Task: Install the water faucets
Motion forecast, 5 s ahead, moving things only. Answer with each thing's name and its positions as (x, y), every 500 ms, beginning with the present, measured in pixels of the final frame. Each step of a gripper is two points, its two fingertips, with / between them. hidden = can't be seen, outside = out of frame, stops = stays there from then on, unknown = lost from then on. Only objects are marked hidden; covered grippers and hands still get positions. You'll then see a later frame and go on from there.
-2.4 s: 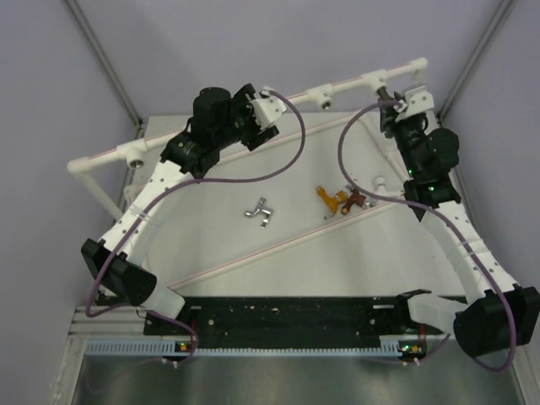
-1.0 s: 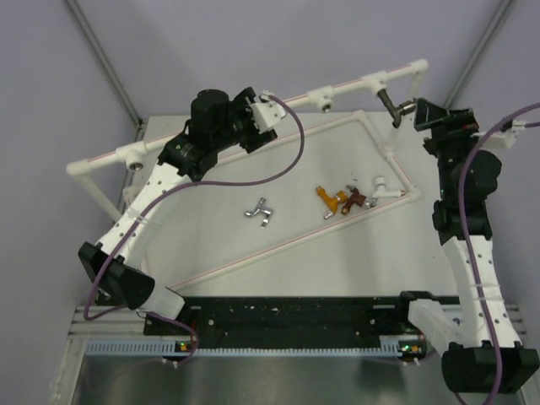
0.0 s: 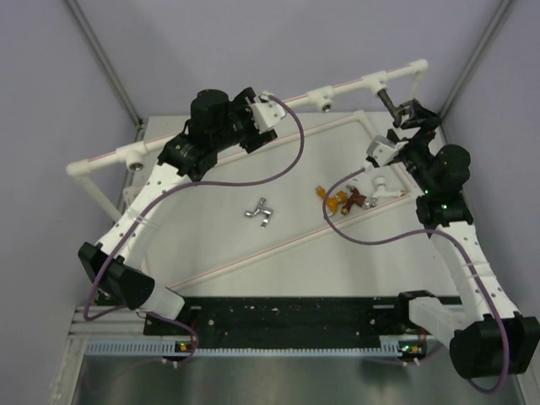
dark metal lever faucet: (398, 107) (396, 108) (388, 109) (380, 110) (384, 111) (384, 111) (384, 111) (384, 111) (386, 109) (394, 105) (396, 108)
robot's right gripper: (389, 128)/(410, 101) (387, 117)/(400, 103) (382, 108)/(388, 107) (384, 102)/(381, 106) (415, 106)/(392, 125) (400, 119)/(424, 126) (395, 132)/(428, 107) (378, 121)/(398, 96) (383, 109)/(387, 106) (391, 106)/(393, 110) (402, 102)/(386, 120)

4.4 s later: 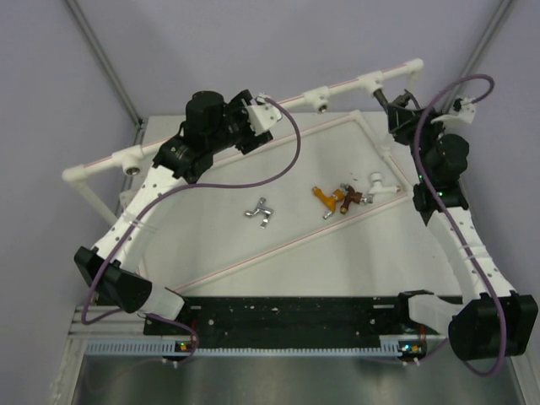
dark metal lever faucet: (394, 105) (396, 108) (396, 108) (396, 108) (396, 108) (395, 108) (386, 113) stops
robot's right gripper: (389, 105)/(394, 107) (399, 102)/(389, 114) (393, 126)/(394, 146) (402, 137)/(446, 123) (384, 131)/(411, 107) (386, 110)/(404, 94) (382, 109)/(388, 107) (387, 106)/(385, 110) (403, 112)/(392, 129) (391, 124)/(431, 114) (390, 130)/(413, 105)

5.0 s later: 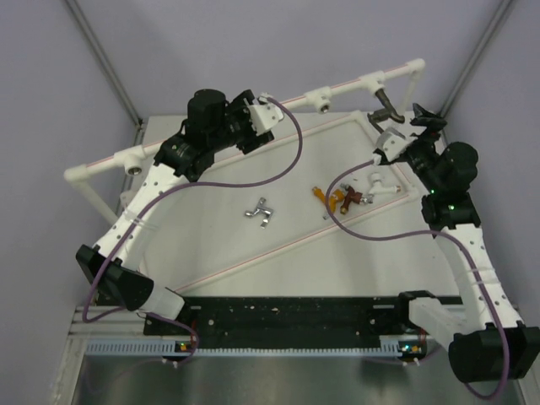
dark metal lever faucet: (384, 112) (385, 111) (391, 111) (397, 111) (401, 111) (401, 111) (399, 109) (397, 104) stops
robot's right gripper: (390, 130)/(413, 104) (382, 115)/(395, 101) (384, 110)/(390, 109) (395, 110)/(392, 114) (404, 125)/(396, 146) (401, 143)/(439, 143) (393, 126)/(425, 101) (388, 117)/(409, 92) (384, 142)/(406, 116) (381, 121)/(404, 97) (384, 105)/(390, 101)

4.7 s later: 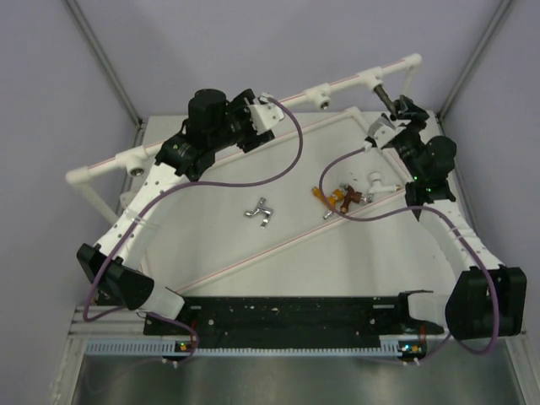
dark metal lever faucet: (396, 103) (390, 108) (386, 112) (386, 112) (386, 112) (386, 112) (388, 109) (391, 105) (399, 110) stops
robot's right gripper: (382, 112)/(399, 96) (384, 106)/(390, 105) (392, 103)/(388, 108) (416, 124)/(405, 139) (402, 132)/(445, 124) (395, 133)/(420, 108) (385, 114)/(402, 95) (386, 107)/(390, 104) (393, 112)/(393, 115) (408, 116)/(397, 136) (406, 134)/(445, 133)

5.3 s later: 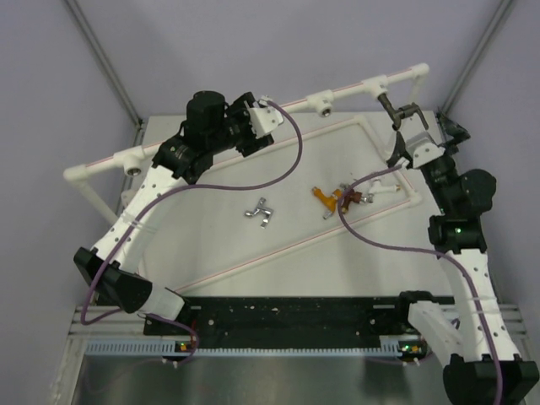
dark metal lever faucet: (400, 111) (400, 111) (394, 114) (387, 116) (388, 116) (388, 116) (388, 116) (388, 115) (389, 112) (393, 105) (400, 105)
robot's right gripper: (399, 130)/(438, 108) (385, 127)/(405, 95) (387, 111)/(392, 106) (390, 107)/(392, 109) (406, 98)/(391, 114) (409, 113)/(442, 120) (403, 132)/(430, 107) (385, 126)/(393, 104) (382, 113)/(390, 106) (385, 106)/(394, 105) (396, 105)/(401, 112)

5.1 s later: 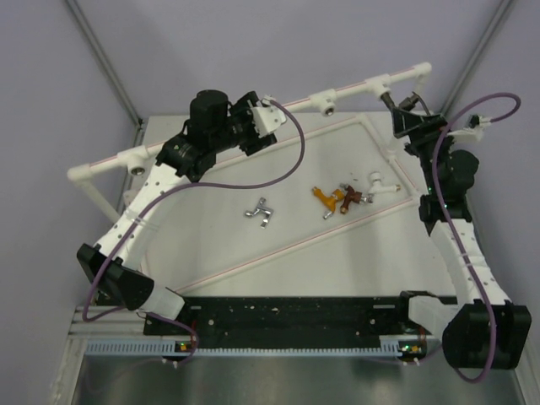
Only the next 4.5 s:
white pipe frame with sockets: (252, 170) (252, 169) (252, 169) (251, 169) (251, 168) (252, 166) (258, 162) (269, 157) stops
dark metal lever faucet: (402, 105) (402, 105) (402, 104) (401, 103) (400, 102) (401, 100) (406, 96) (416, 94) stops
robot's left gripper: (259, 111)/(270, 135) (259, 111)/(270, 135) (259, 111)/(270, 135) (257, 109)/(269, 133) (257, 109)/(269, 133) (258, 109)/(270, 133) (269, 98)/(280, 121) (286, 69)/(306, 97) (179, 53)/(223, 62) (83, 139)/(127, 125)
robot's right gripper: (395, 108)/(409, 121) (408, 129)/(452, 117) (412, 119)/(441, 93) (414, 101)/(420, 95) (412, 102)/(422, 96) (415, 104)/(461, 89) (458, 128)/(515, 131) (458, 141)/(508, 150) (468, 143)/(517, 157) (464, 132)/(512, 145)

